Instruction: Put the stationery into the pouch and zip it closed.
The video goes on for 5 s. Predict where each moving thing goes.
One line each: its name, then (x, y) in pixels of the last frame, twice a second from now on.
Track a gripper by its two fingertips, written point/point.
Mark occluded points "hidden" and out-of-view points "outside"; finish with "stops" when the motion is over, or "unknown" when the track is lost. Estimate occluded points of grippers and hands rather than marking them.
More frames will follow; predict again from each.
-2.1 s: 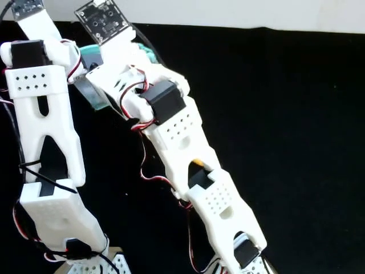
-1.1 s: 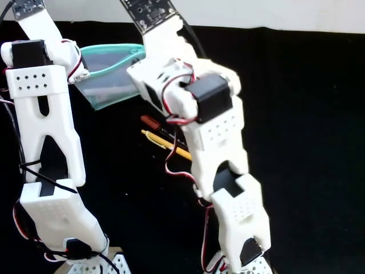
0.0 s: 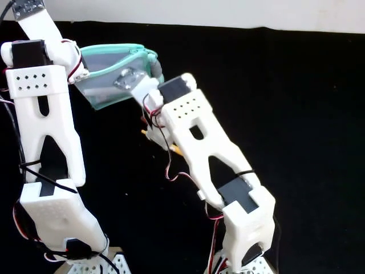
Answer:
yellow pen: (173, 148) (173, 148) (173, 146) (174, 144) (177, 144) (194, 151) (199, 143) (199, 103) (198, 56) (149, 31) (132, 11)
black marker with red cap: (169, 135) (169, 135) (169, 134) (169, 133) (173, 134) (191, 141) (198, 132) (202, 92) (206, 46) (159, 26) (143, 7)
right gripper: (160, 140)/(174, 128) (168, 148)/(180, 135) (170, 147)/(180, 135) (171, 146)/(180, 135) (176, 146)/(183, 136) (191, 151)/(199, 141) (197, 143)/(205, 134) (196, 105)/(207, 99) (195, 62)/(209, 57) (143, 37)/(160, 31) (122, 5)/(145, 1)

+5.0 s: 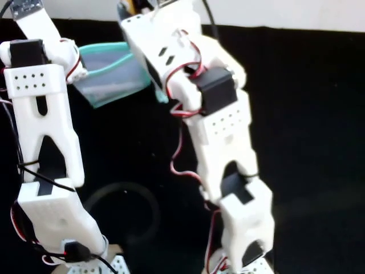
yellow pen: (132, 11) (113, 20) (102, 28) (102, 31) hidden hidden (104, 80) stops
black marker with red cap: (143, 7) (121, 15) (108, 22) (108, 26) hidden hidden (111, 67) stops
right gripper: (122, 5)/(145, 1) (103, 14)/(125, 9) (92, 24)/(113, 17) (91, 31)/(108, 26) (88, 34)/(97, 30) (96, 37)/(107, 34) (121, 41)/(132, 39) (154, 58)/(163, 55) (154, 77)/(162, 74) (149, 72)/(158, 69) (146, 94)/(155, 91)

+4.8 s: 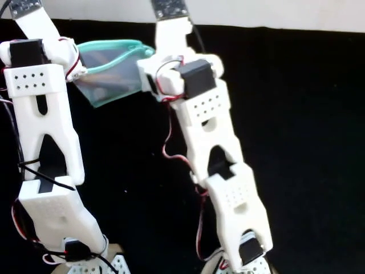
right gripper: (145, 70)/(155, 66) (149, 112)/(157, 108) (153, 134)/(161, 131) (152, 136)/(162, 132) (148, 118)/(161, 113) (147, 97)/(165, 91) (150, 95)/(167, 90) (153, 94)/(169, 88) (153, 94)/(167, 88) (149, 96)/(163, 90) (148, 94)/(162, 90)

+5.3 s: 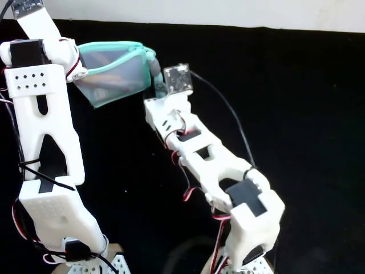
mesh pouch with teal zipper: (112, 72) (112, 72) (113, 72) (113, 72) (114, 72) (116, 77) (148, 68) (155, 66) (147, 84) (144, 92) (142, 91)
yellow pen: (104, 80) (104, 80) (104, 80) (104, 80) (104, 80) (107, 83) (141, 70) (146, 68) (140, 91) (139, 98) (140, 99)
white pen: (112, 86) (112, 86) (112, 86) (112, 86) (112, 86) (116, 90) hidden hidden (143, 107) stops
left gripper: (78, 64)/(82, 62) (78, 64)/(81, 62) (78, 64)/(81, 62) (78, 64)/(82, 62) (78, 64)/(82, 62) (80, 65)/(83, 63) (112, 60)/(116, 59) (114, 55)/(118, 55) (106, 52)/(112, 52) (89, 56)/(114, 57) (72, 72)/(105, 74)
right gripper: (147, 90)/(161, 87) (154, 91)/(160, 89) (168, 99)/(174, 97) (179, 103)/(185, 102) (186, 89)/(193, 87) (189, 48)/(197, 43) (175, 39)/(185, 34) (174, 33)/(184, 27) (170, 28)/(180, 23) (159, 17)/(169, 13) (147, 14)/(157, 10)

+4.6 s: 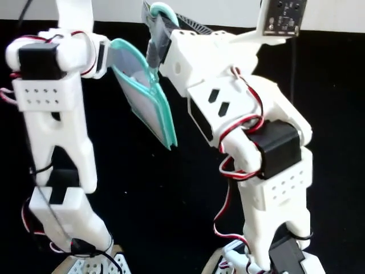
mesh pouch with teal zipper: (144, 92) (142, 91) (141, 121) (132, 131) (129, 131) (127, 131) (125, 131) (122, 126) (119, 120) (118, 129) (120, 133)
yellow pen: (140, 98) (140, 100) hidden (131, 135) (130, 135) (129, 136) (128, 137) (125, 134) (123, 131) (122, 142) (122, 149)
white pen: (144, 110) (144, 109) (150, 129) (142, 141) (139, 143) (138, 143) (137, 143) (134, 138) (130, 133) (123, 152) (119, 163)
left gripper: (86, 57)/(115, 59) (69, 76)/(103, 77) (68, 111)/(102, 113) (71, 133)/(104, 139) (79, 134)/(108, 140) (88, 130)/(112, 136) (97, 126)/(116, 132) (105, 122)/(118, 128) (114, 119)/(121, 123) (117, 123)/(123, 126) (120, 124)/(126, 128)
right gripper: (156, 14)/(167, 10) (145, 13)/(155, 9) (121, 4)/(132, 2) (108, 3)/(119, 0) (107, 6)/(118, 2) (108, 9)/(119, 5) (109, 13)/(120, 9) (128, 8)/(138, 5) (146, 4)/(156, 1) (197, 4)/(206, 1) (223, 11)/(229, 7)

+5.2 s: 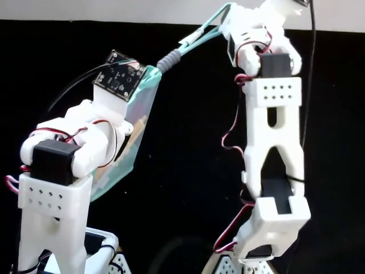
mesh pouch with teal zipper: (121, 133) (121, 131) (121, 131) (115, 134) (111, 140) (107, 138) (105, 131) (124, 118) (137, 113) (136, 121) (136, 128)
yellow pen: (122, 150) (123, 148) (123, 147) (117, 151) (113, 155) (108, 155) (108, 149) (130, 134) (145, 129) (143, 138) (141, 146)
white pen: (119, 164) (119, 165) (119, 164) hidden hidden hidden (101, 167) (124, 152) (139, 146) (140, 152) (141, 159)
left gripper: (121, 124)/(127, 127) (124, 122)/(129, 125) (124, 120)/(129, 124) (123, 120)/(128, 124) (123, 120)/(129, 123) (119, 119)/(124, 122) (110, 118)/(115, 121) (125, 108)/(131, 112) (133, 108)/(142, 113) (124, 116)/(139, 124) (115, 124)/(135, 136)
right gripper: (224, 15)/(230, 10) (210, 25)/(216, 20) (208, 5)/(214, 1) (208, 0)/(215, 0) (203, 7)/(209, 5) (206, 9)/(212, 6) (211, 0)/(219, 0) (199, 0)/(208, 0) (190, 0)/(199, 0) (188, 0)/(198, 0) (187, 0)/(197, 0)

